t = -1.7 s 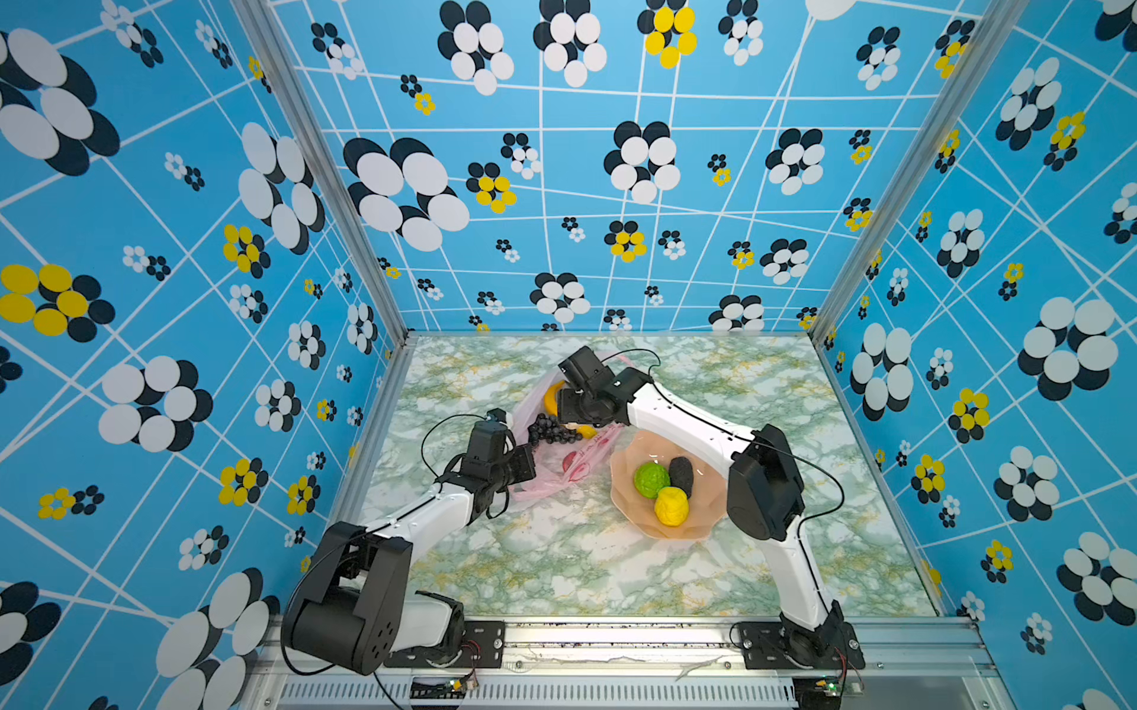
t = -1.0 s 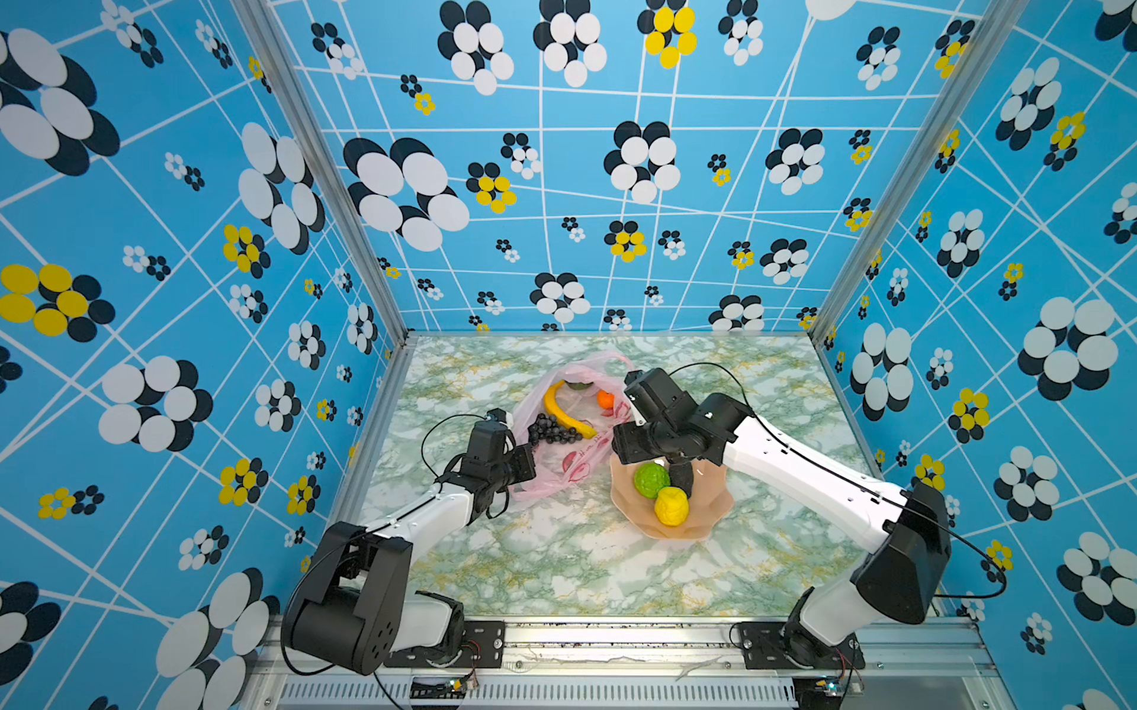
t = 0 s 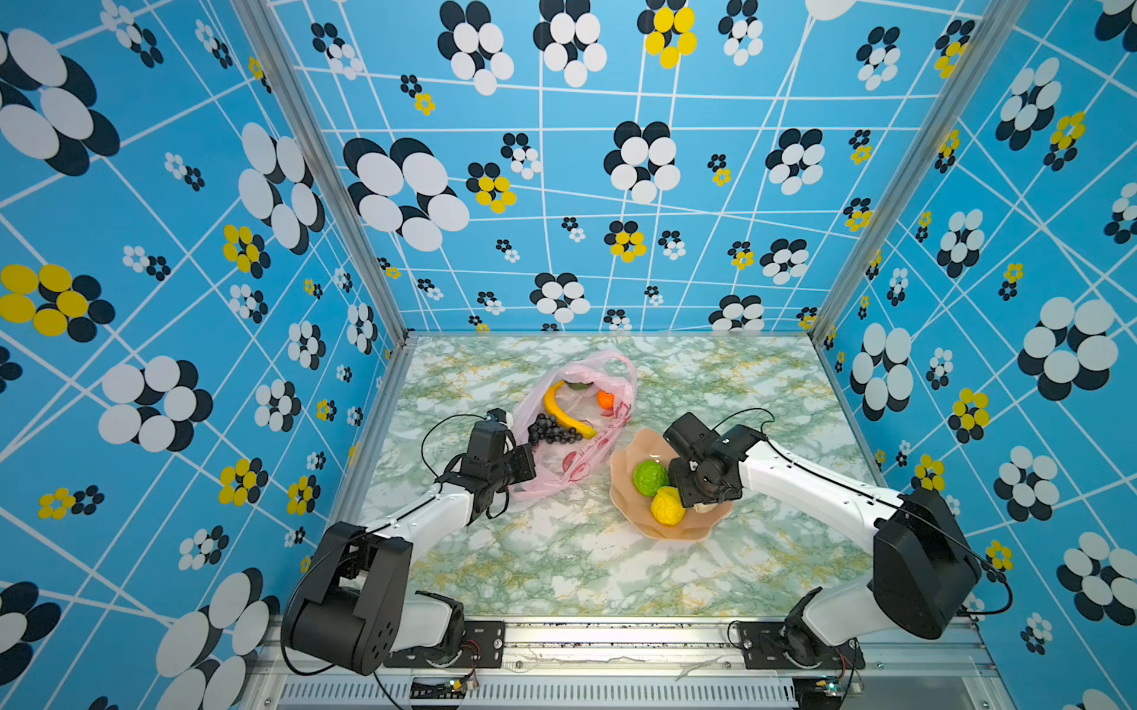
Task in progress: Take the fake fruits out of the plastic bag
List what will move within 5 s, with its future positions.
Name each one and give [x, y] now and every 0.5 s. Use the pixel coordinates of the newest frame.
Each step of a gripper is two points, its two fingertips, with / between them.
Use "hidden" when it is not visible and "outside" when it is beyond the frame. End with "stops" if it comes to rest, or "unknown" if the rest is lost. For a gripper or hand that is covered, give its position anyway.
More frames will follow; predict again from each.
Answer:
small fake orange: [604, 399] [604, 399] [604, 399] hidden hidden [597, 412] hidden hidden [599, 420] [600, 422] hidden
yellow fake banana: [563, 414] [563, 414] [564, 414] [565, 416] [563, 425] [560, 435] stops
dark fake grape bunch: [552, 431] [552, 431] [554, 432] [557, 434] [557, 446] [554, 458] stops
robot's right gripper: [688, 495]/[717, 490] [684, 498]/[721, 493] [653, 455]/[688, 451] [566, 401]/[592, 400] [561, 389]/[587, 392] [557, 390]/[587, 394] [554, 396]/[585, 399] [556, 398]/[581, 401] [553, 409]/[578, 410] [550, 412]/[576, 413] [550, 421]/[578, 421]

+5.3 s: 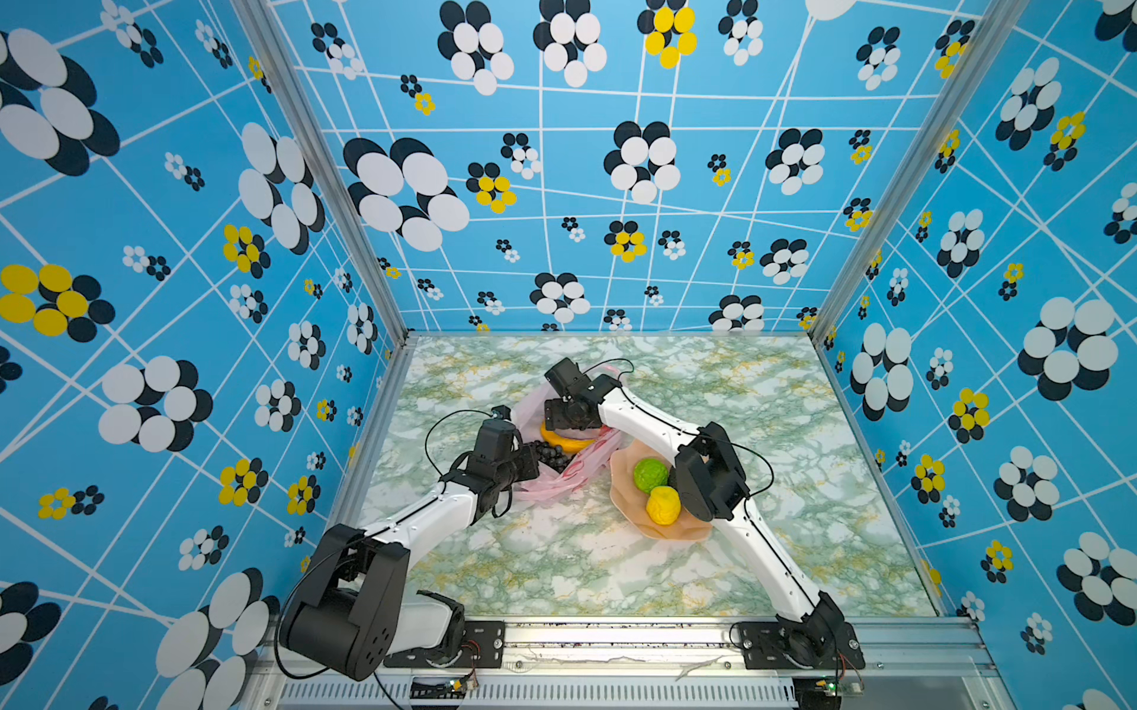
robot's right gripper: [550, 419]/[582, 418] [558, 424]/[585, 422] [559, 427]/[590, 425] [555, 417]/[583, 416] [562, 424]/[586, 421] [561, 421]/[587, 420] [572, 419]/[593, 418] [614, 441]/[637, 439] [621, 486]/[643, 478] [624, 494]/[653, 482] [611, 462]/[642, 450]

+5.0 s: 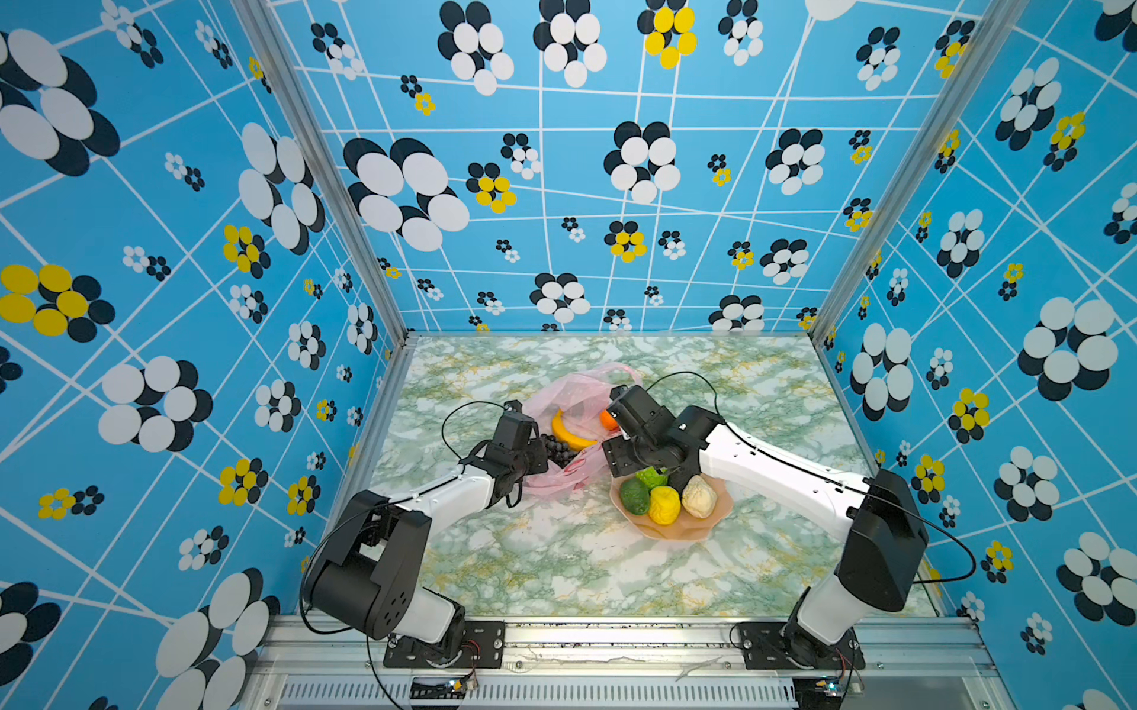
small fake orange: [609, 419] [591, 422] [581, 422] [581, 419] [581, 419] [580, 419] [588, 420] [597, 422] [652, 455] [680, 478] [682, 476]
yellow fake banana: [568, 435] [548, 435] stops
dark fake grape bunch: [554, 451] [532, 451] stops
robot's left gripper: [536, 451]/[536, 451] [484, 448]/[484, 448] [518, 457]/[518, 457] stops
robot's right gripper: [608, 457]/[639, 446] [560, 416]/[584, 411] [562, 410]/[585, 406] [568, 409]/[585, 406] [573, 405]/[582, 403] [579, 404]/[579, 404] [571, 408]/[571, 408] [585, 405]/[585, 405] [648, 442]/[648, 442] [676, 467]/[676, 467] [676, 460]/[676, 460]

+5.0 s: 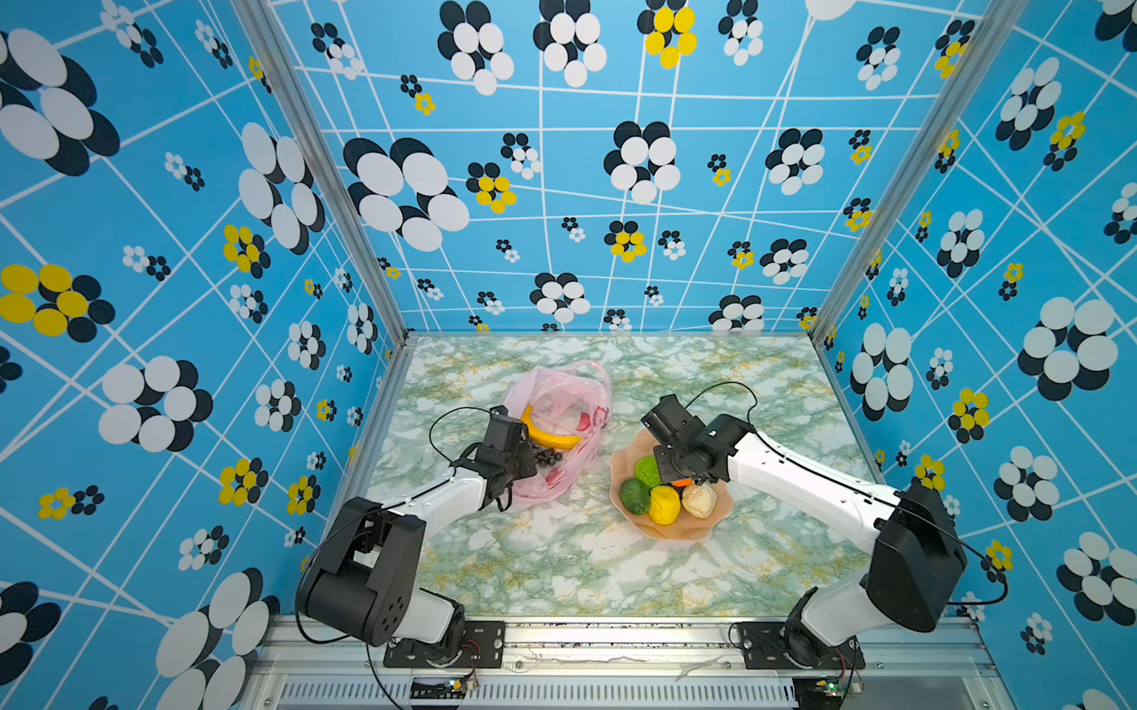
robot's right gripper: [676, 460]/[677, 460] [670, 465]/[678, 463] [653, 449]/[674, 444] [567, 420]/[585, 413] [535, 429]/[549, 420] [531, 440]/[542, 432] [534, 439]/[542, 432] [530, 437]/[537, 431] [533, 435]/[540, 429] [527, 432]/[534, 426] [546, 435]/[553, 429]

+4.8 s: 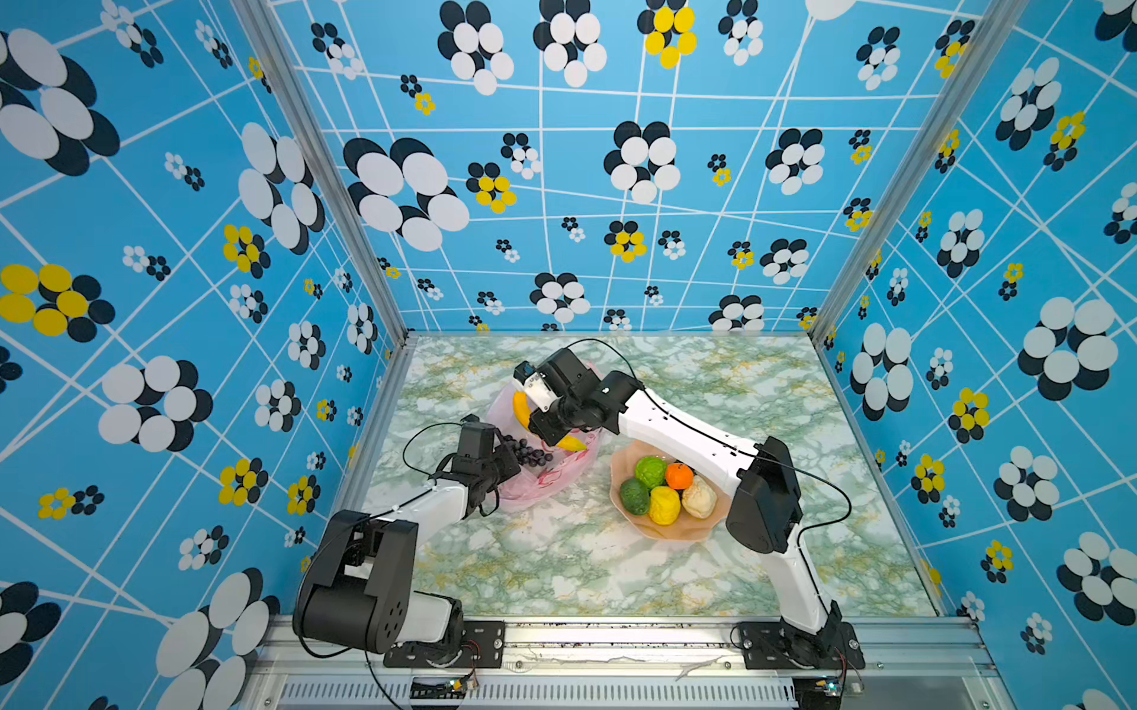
yellow fake banana: [544, 426] [597, 449] [646, 502] stops
robot's left gripper: [509, 460]/[509, 460] [509, 460]/[509, 460] [509, 460]/[509, 460] [509, 460]/[509, 460] [508, 459]/[508, 459] [508, 460]/[508, 460] [507, 460]/[507, 460] [507, 460]/[507, 460] [507, 459]/[507, 459] [497, 463]/[497, 463] [484, 481]/[484, 481]
robot's right gripper: [531, 428]/[538, 422] [586, 454]/[594, 447] [630, 501]/[637, 493] [642, 513]/[649, 506] [640, 518]/[646, 510] [637, 518]/[645, 509] [638, 516]/[649, 504] [640, 517]/[652, 503] [627, 501]/[647, 482] [524, 434]/[547, 420] [494, 456]/[521, 433]

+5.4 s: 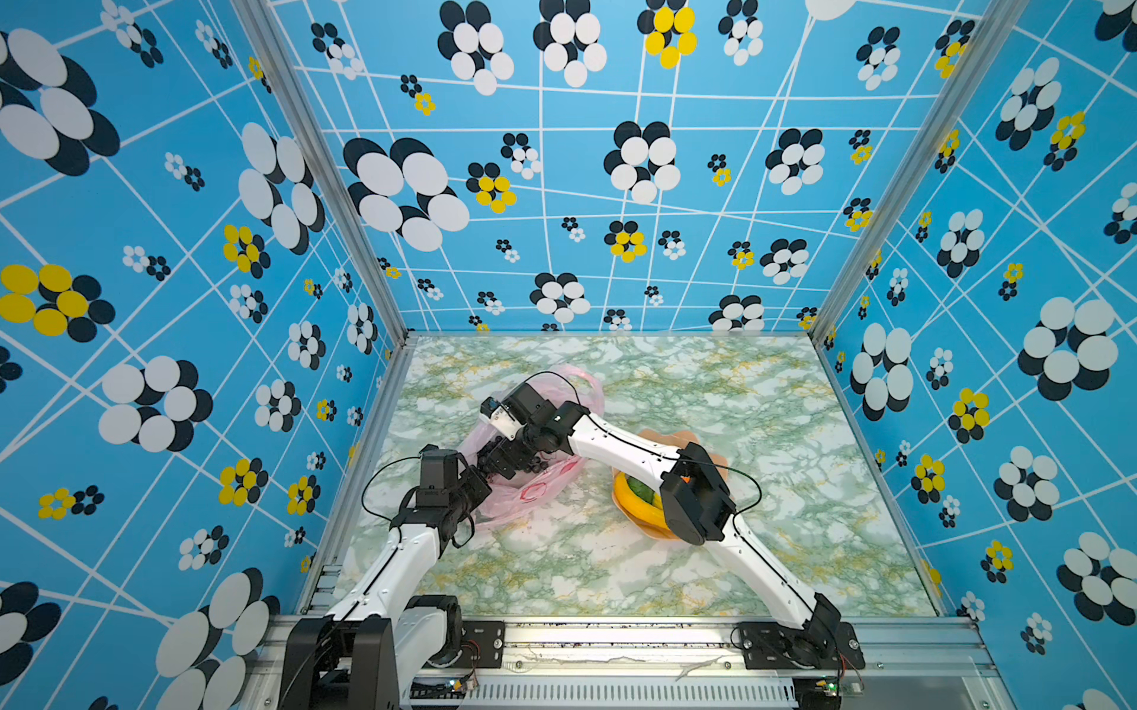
dark fake grape bunch: [508, 460] [504, 461] [504, 461] [503, 460] [504, 460] [520, 447] [550, 421] [613, 411] [666, 421] [689, 439] [688, 451]
robot's right gripper: [490, 467]/[516, 439] [485, 469]/[505, 442] [492, 477]/[510, 448] [504, 473]/[512, 461] [507, 465]/[513, 457] [512, 448]/[518, 440] [544, 423]/[552, 416] [618, 411]/[626, 406] [676, 420]/[684, 418] [696, 442]/[705, 440] [690, 449]/[706, 447]

